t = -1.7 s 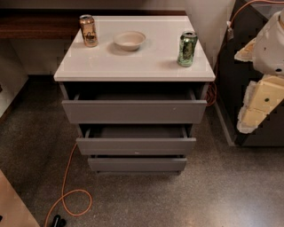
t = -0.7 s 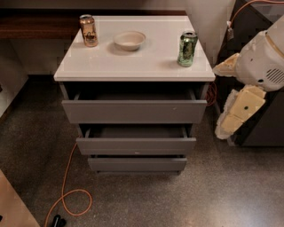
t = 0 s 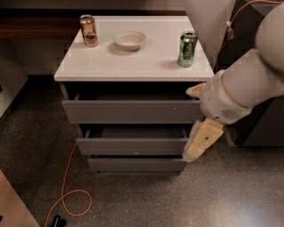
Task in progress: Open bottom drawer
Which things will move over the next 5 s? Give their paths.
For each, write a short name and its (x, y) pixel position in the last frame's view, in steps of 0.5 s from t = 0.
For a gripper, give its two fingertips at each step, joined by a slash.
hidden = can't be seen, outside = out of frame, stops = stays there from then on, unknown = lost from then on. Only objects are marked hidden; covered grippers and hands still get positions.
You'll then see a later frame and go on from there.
robot gripper with yellow fingers: (187, 92)/(186, 160) (171, 109)/(167, 173) (161, 118)/(155, 179) (157, 123)/(148, 183) (153, 129)/(146, 185) (150, 136)/(145, 186) (146, 143)/(143, 189) (144, 148)/(142, 192) (143, 152)/(142, 193) (145, 155)/(142, 195) (144, 157)/(141, 195)

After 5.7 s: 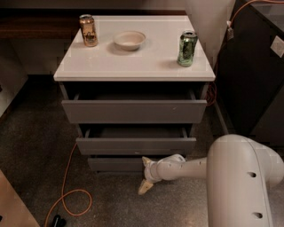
grey bottom drawer: (137, 163) (137, 163) (137, 163) (137, 163) (137, 163) (137, 163) (137, 165) (137, 167) (137, 170) (137, 171) (136, 172)
robot gripper with yellow fingers: (143, 157)/(140, 193) (145, 157)/(142, 191) (148, 156)/(145, 189) (147, 156)/(144, 185) (147, 157)/(144, 182) (147, 157)/(144, 176) (146, 160)/(146, 168) (146, 163)/(145, 170) (146, 169)/(145, 177) (146, 170)/(145, 178) (145, 174)/(144, 182)

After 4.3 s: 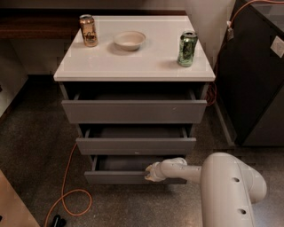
robot gripper with yellow fingers: (146, 169)/(145, 177) (145, 173)/(144, 181) (145, 174)/(144, 182) (145, 174)/(144, 182) (144, 172)/(142, 184) (143, 168)/(140, 186) (142, 165)/(138, 189) (140, 170)/(139, 179) (142, 172)/(142, 174) (143, 173)/(144, 175) (144, 175)/(144, 177)

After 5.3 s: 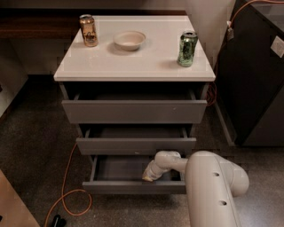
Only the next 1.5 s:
grey bottom drawer: (137, 175) (137, 177) (137, 180) (137, 182)
robot gripper with yellow fingers: (143, 177)/(143, 179) (142, 181)/(143, 182) (140, 186)/(141, 188) (139, 191)/(140, 193)

